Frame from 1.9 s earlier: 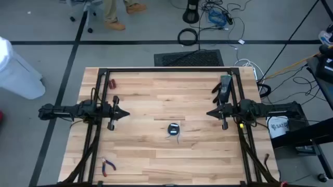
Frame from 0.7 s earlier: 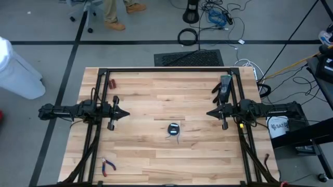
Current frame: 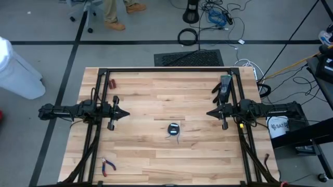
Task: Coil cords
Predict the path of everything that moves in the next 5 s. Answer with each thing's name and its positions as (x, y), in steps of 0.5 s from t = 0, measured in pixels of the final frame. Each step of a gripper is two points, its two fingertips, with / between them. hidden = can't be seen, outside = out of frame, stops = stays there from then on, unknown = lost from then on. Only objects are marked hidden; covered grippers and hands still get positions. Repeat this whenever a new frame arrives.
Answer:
robot's left gripper: (130, 114)/(130, 115) (130, 114)/(130, 115) (130, 114)/(130, 115) (130, 114)/(130, 115) (130, 114)/(130, 115) (130, 114)/(130, 115) (130, 114)/(130, 115) (129, 112)/(129, 113) (124, 105)/(124, 106) (134, 100)/(134, 100) (154, 117)/(154, 118)

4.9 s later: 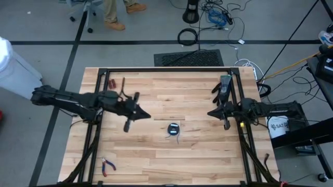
robot's left gripper: (151, 117)/(151, 117) (154, 110)/(153, 111) (153, 115)/(153, 116) (164, 129)/(164, 130) (170, 133)/(170, 134) (170, 133)/(170, 133) (169, 133)/(169, 133) (168, 129)/(168, 133) (170, 126)/(168, 133) stops
robot's right gripper: (207, 114)/(207, 114) (215, 98)/(215, 98) (194, 119)/(194, 119) (194, 130)/(194, 130) (193, 135)/(193, 135) (189, 138)/(189, 138) stops

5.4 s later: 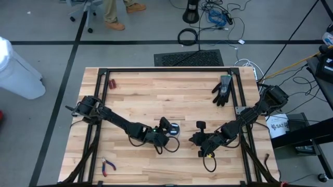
spool of blue wire: (174, 129) (174, 129) (176, 131) (177, 131) (177, 131) (178, 131) (178, 128) (178, 122) (177, 117) stops
robot's left gripper: (171, 125)/(168, 130) (171, 124)/(168, 128) (172, 128)/(170, 131) (173, 129)/(171, 131) (174, 130)/(174, 130) (174, 129)/(174, 129) (172, 126)/(172, 126) (176, 114)/(176, 114) (170, 115)/(170, 115) stops
robot's right gripper: (189, 140)/(189, 140) (189, 140)/(189, 140) (189, 140)/(189, 140) (189, 140)/(189, 140) (189, 140)/(189, 140) (187, 138)/(187, 138) (188, 136)/(188, 136) (184, 136)/(184, 136) (179, 139)/(181, 132) (173, 136)/(175, 130) (175, 136)/(175, 136)

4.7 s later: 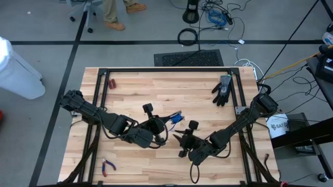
spool of blue wire: (177, 118) (176, 121) (176, 122) (174, 129) (170, 131) (169, 133) stops
robot's left gripper: (170, 116)/(170, 116) (169, 118)/(169, 118) (169, 121)/(169, 121) (167, 129)/(167, 129) (163, 129)/(163, 129) (162, 130)/(162, 130) (161, 131)/(161, 131) stops
robot's right gripper: (174, 134)/(175, 131) (173, 139)/(173, 139) (177, 145)/(177, 145) (196, 134)/(196, 134) (201, 141)/(201, 141) (186, 152)/(187, 147) (172, 151)/(173, 144) (169, 144)/(172, 138) (169, 138)/(172, 132) (168, 131)/(171, 125) (169, 130)/(169, 130)

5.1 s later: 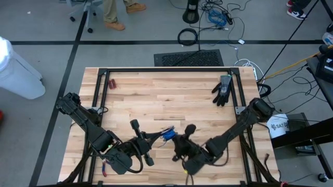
robot's right gripper: (169, 134)/(169, 134) (172, 154)/(172, 154) (188, 169)/(188, 169) (191, 175)/(191, 175) (179, 175)/(179, 175) (177, 166)/(177, 166) (189, 172)/(189, 169) (184, 160)/(185, 154) (184, 165)/(185, 159) (175, 149)/(178, 144) (169, 143)/(172, 138)

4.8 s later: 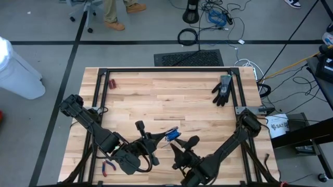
robot's right gripper: (171, 143)/(174, 138) (166, 140)/(169, 136) (167, 141)/(167, 141) (173, 155)/(173, 155) (187, 158)/(187, 158) (188, 162)/(188, 162) (175, 152)/(177, 149) (170, 150)/(172, 146) (173, 179)/(173, 174) outside (170, 170)/(170, 165)

